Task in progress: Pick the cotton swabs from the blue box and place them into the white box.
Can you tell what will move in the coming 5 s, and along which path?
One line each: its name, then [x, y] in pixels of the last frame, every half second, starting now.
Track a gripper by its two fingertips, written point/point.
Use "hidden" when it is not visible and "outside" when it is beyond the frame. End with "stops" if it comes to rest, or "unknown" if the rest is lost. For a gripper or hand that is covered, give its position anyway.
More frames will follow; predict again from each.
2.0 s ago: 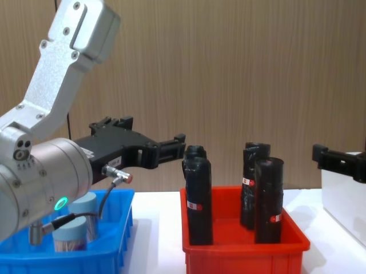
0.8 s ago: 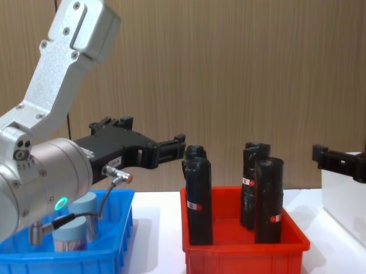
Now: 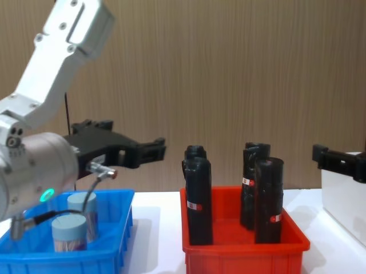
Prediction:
clear swab jar with blue lid: [70, 240] [70, 240] [70, 240] [70, 240] [70, 240] [71, 240] [72, 239] [76, 228] [94, 176] [134, 131] [177, 114]
left gripper: [109, 128]/[161, 148] [62, 159]/[114, 173] [40, 190]/[89, 197] [40, 200]/[86, 206] [43, 209]/[87, 215] [49, 219]/[90, 225] [62, 228]/[91, 233] [66, 215]/[91, 223] [85, 160]/[110, 170] [124, 113]/[148, 121] [166, 95]/[189, 99]

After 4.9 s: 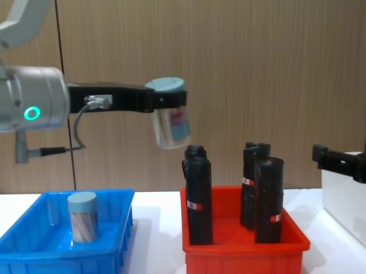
clear swab jar with blue lid: [169, 113] [206, 118] [222, 113] [238, 108] [253, 103] stops
left gripper: [158, 95]/[182, 99] [198, 95]/[218, 100] [215, 91]/[234, 95] [233, 87]/[251, 89] [250, 83]/[267, 84] stops
right gripper: [317, 153]/[365, 144] [317, 153]/[365, 144] [310, 152]/[359, 142] [304, 152]/[353, 141] [297, 151]/[347, 139] [279, 148]/[326, 135] [278, 145]/[325, 135] [273, 139]/[318, 130] [261, 134]/[305, 126] [250, 128]/[292, 121] [241, 130]/[283, 122]

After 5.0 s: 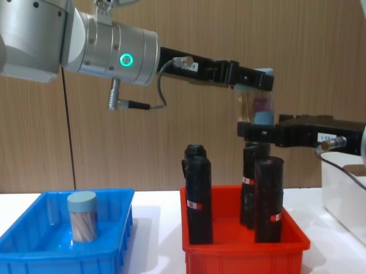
clear swab jar with blue lid: [255, 102] [255, 102] [257, 99] [260, 96] [268, 96] [291, 108] [309, 118] hidden hidden hidden hidden
left gripper: [252, 83]/[269, 83] [252, 83]/[269, 83] [252, 82]/[269, 83] [242, 83]/[272, 83] [234, 83]/[274, 83] stops
right gripper: [241, 130]/[283, 122] [238, 130]/[277, 122] [243, 126]/[262, 121] [246, 122]/[266, 118] [252, 121]/[273, 117] [275, 132]/[295, 127] [294, 141]/[313, 136] outside outside outside outside

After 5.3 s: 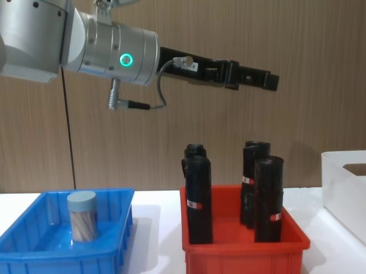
left gripper: [234, 83]/[274, 83] [228, 89]/[267, 91] [203, 103]/[244, 111] [178, 116]/[221, 131] [151, 124]/[199, 143] [133, 125]/[185, 146] [129, 125]/[181, 146] stops
right gripper: outside outside outside [336, 159]/[365, 151] [326, 156]/[365, 147] [317, 153]/[365, 144] [317, 153]/[365, 144] [318, 155]/[365, 146] [311, 159]/[358, 150] [295, 160]/[336, 152] [276, 161]/[312, 153]

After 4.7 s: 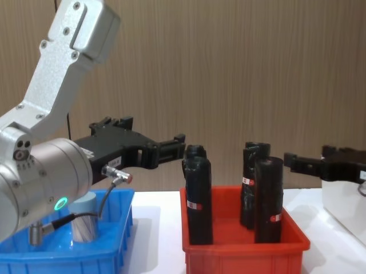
black garbage bag roll: [268, 204] [268, 204] [268, 204] [268, 204] [268, 204] [268, 204] [269, 203] [270, 202] [270, 172] [289, 115] [331, 89]
right gripper: [288, 160]/[326, 152] [268, 162]/[302, 153] [259, 163]/[290, 154] [257, 163]/[286, 155] [254, 165]/[283, 157] [254, 167]/[280, 159] [255, 169]/[276, 161] [256, 170]/[272, 163] [257, 138]/[273, 132] [276, 80]/[293, 74] [318, 53]/[335, 48]

